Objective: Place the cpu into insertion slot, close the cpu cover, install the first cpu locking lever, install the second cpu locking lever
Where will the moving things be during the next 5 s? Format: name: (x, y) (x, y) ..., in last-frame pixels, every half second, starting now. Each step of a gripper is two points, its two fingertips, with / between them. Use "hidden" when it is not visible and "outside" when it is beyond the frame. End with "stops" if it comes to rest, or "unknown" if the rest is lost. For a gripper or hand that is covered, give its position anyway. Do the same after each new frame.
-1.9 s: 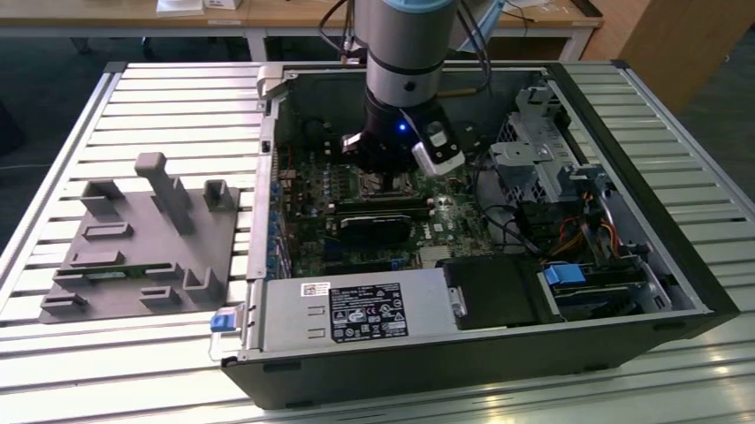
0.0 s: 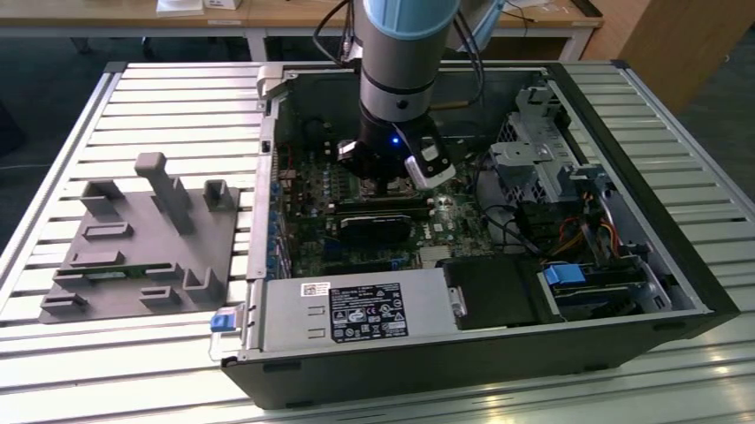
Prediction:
gripper: (381, 195)/(380, 195) (380, 197)/(379, 197) (377, 198)/(377, 198) (376, 200)/(375, 200) (375, 202)/(375, 202) (374, 203)/(374, 203) (372, 204)/(372, 204) (370, 206)/(370, 206) (367, 204)/(367, 204) stops

